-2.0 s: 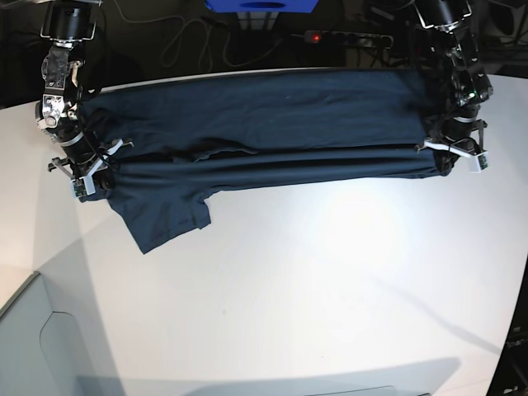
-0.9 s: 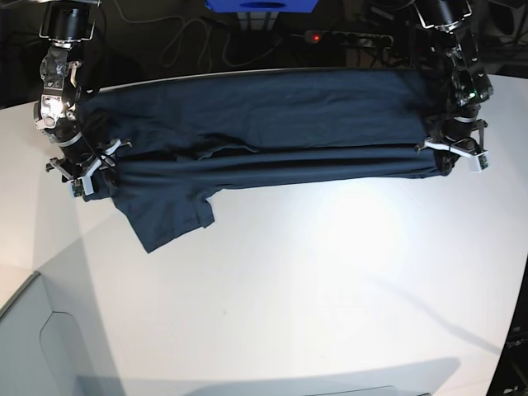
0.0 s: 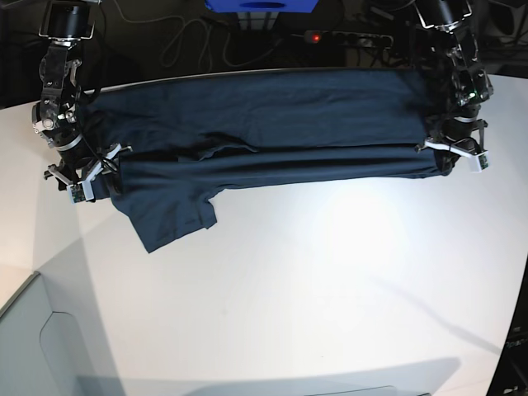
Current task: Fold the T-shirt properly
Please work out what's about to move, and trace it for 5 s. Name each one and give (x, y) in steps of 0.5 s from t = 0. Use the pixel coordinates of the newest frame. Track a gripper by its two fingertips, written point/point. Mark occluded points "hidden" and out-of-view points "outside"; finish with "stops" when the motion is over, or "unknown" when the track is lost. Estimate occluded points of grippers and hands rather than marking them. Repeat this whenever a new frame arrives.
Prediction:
dark blue T-shirt: (252, 138) (252, 138) (254, 138) (255, 138) (256, 139) (262, 142) (266, 145) (271, 139) (273, 131) (266, 129) (263, 129)
robot's left gripper: (454, 169)/(453, 169) (454, 169)/(453, 169) (458, 176)/(457, 177) (457, 175)/(456, 175) (457, 176)/(457, 177) (466, 199)/(466, 199) (466, 199)/(466, 200) (469, 206)/(468, 206) (477, 187)/(476, 188) (464, 154)/(463, 155) (473, 144)/(472, 145)
robot's right gripper: (110, 200)/(87, 205) (114, 201)/(82, 208) (146, 224)/(113, 234) (158, 229)/(128, 236) (149, 242)/(148, 242) (137, 257)/(135, 257) (105, 240)/(104, 241) (104, 212)/(103, 212) (106, 190)/(105, 191) (98, 172)/(96, 173) (99, 161)/(98, 162)

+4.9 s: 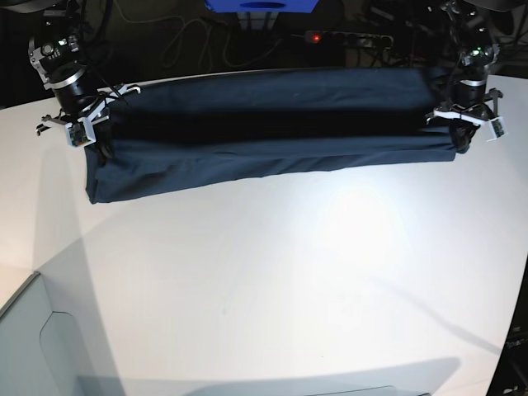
robot's left gripper: (471, 146)/(470, 146) (464, 126)/(463, 126) (456, 135)/(456, 136) (452, 149)/(451, 149) (471, 144)/(470, 144) (475, 148)/(474, 149) (471, 140)/(470, 140) (470, 139)/(469, 140) (467, 138)/(466, 139) (466, 123)/(459, 129) (467, 118)/(458, 125)
robot's right gripper: (99, 163)/(97, 163) (103, 144)/(102, 145) (111, 144)/(110, 144) (104, 155)/(103, 155) (103, 151)/(102, 151) (105, 162)/(104, 162) (104, 168)/(102, 168) (92, 155)/(90, 155) (101, 155)/(100, 155) (110, 153)/(109, 153) (110, 153)/(109, 154)

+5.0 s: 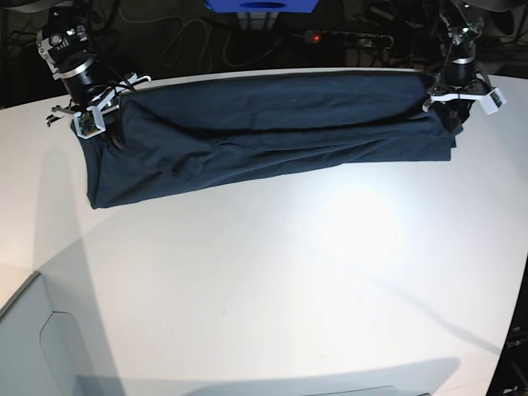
robot's left gripper: (468, 119)/(459, 126) (487, 115)/(479, 122) (483, 125)/(475, 132) (472, 129)/(464, 137) (471, 133)/(470, 133) (481, 142)/(480, 143) (481, 143)/(480, 144) (481, 144)/(480, 144) (481, 144)/(480, 144) (481, 144)/(480, 145) (483, 149)/(482, 149)
robot's right gripper: (110, 153)/(109, 154) (111, 153)/(110, 153) (111, 153)/(110, 153) (111, 153)/(110, 153) (108, 160)/(107, 161) (117, 174)/(106, 180) (139, 161)/(124, 172) (139, 161)/(124, 173) (140, 155)/(125, 166) (133, 160)/(131, 161) (132, 179)/(131, 180)

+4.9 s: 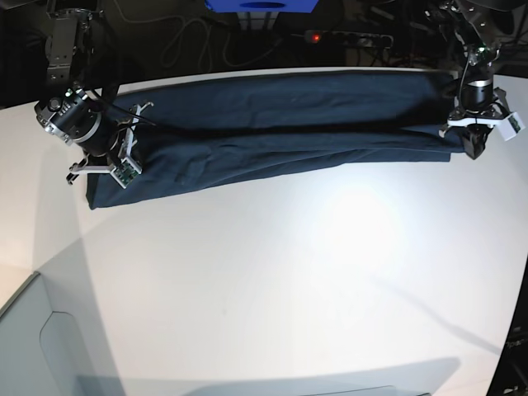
dark blue T-shirt: (262, 130) (263, 130) (266, 134) (271, 158) (271, 156) (267, 137) (262, 134) (257, 132) stops
robot's left gripper: (483, 149)/(482, 149) (485, 154)/(484, 155) (487, 166)/(487, 167) (503, 200)/(502, 201) (501, 205)/(500, 206) (494, 162)/(493, 162) (486, 133)/(485, 133) (483, 130)/(482, 130) (479, 121)/(479, 122) (479, 126)/(478, 127) (473, 119)/(473, 119)
robot's right gripper: (132, 174)/(131, 175) (113, 185)/(112, 186) (113, 197)/(112, 198) (107, 252)/(106, 253) (115, 241)/(113, 242) (133, 185)/(132, 186) (144, 147)/(143, 148) (124, 137)/(123, 138) (126, 125)/(125, 126) (125, 119)/(124, 120) (121, 129)/(120, 130)

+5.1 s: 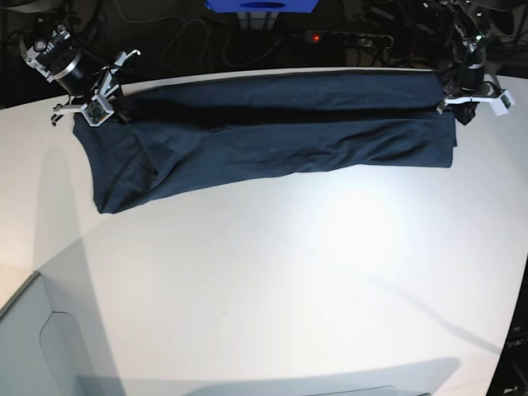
robot's left gripper: (473, 119)/(473, 119) (476, 114)/(469, 121) (476, 111)/(468, 119) (476, 111)/(468, 119) (477, 111)/(468, 119) (477, 111)/(468, 119) (477, 111)/(468, 119) (477, 111)/(468, 119) (477, 111)/(469, 119) (491, 123)/(476, 136) (471, 108)/(457, 121)
robot's right gripper: (120, 128)/(117, 131) (117, 153)/(90, 167) (109, 180)/(83, 189) (119, 186)/(95, 194) (122, 186)/(105, 191) (115, 192)/(110, 194) (101, 199)/(100, 199) (93, 194)/(91, 195) (90, 182)/(89, 182) (110, 172)/(94, 180) (147, 148)/(131, 155)

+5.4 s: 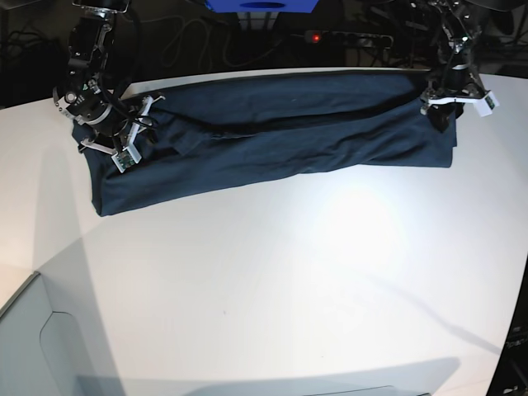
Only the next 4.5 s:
dark blue T-shirt: (257, 133) (259, 134) (268, 142) (271, 147) (255, 147) (245, 147) (233, 148) (224, 147) (218, 147) (213, 147)
robot's left gripper: (459, 110)/(447, 120) (452, 114)/(451, 116) (468, 146)/(466, 147) (467, 165)/(465, 166) (421, 176)/(420, 176) (398, 181)/(396, 182) (355, 191)/(353, 191) (295, 186)/(293, 186) (250, 176)/(247, 175) (232, 182)/(230, 182)

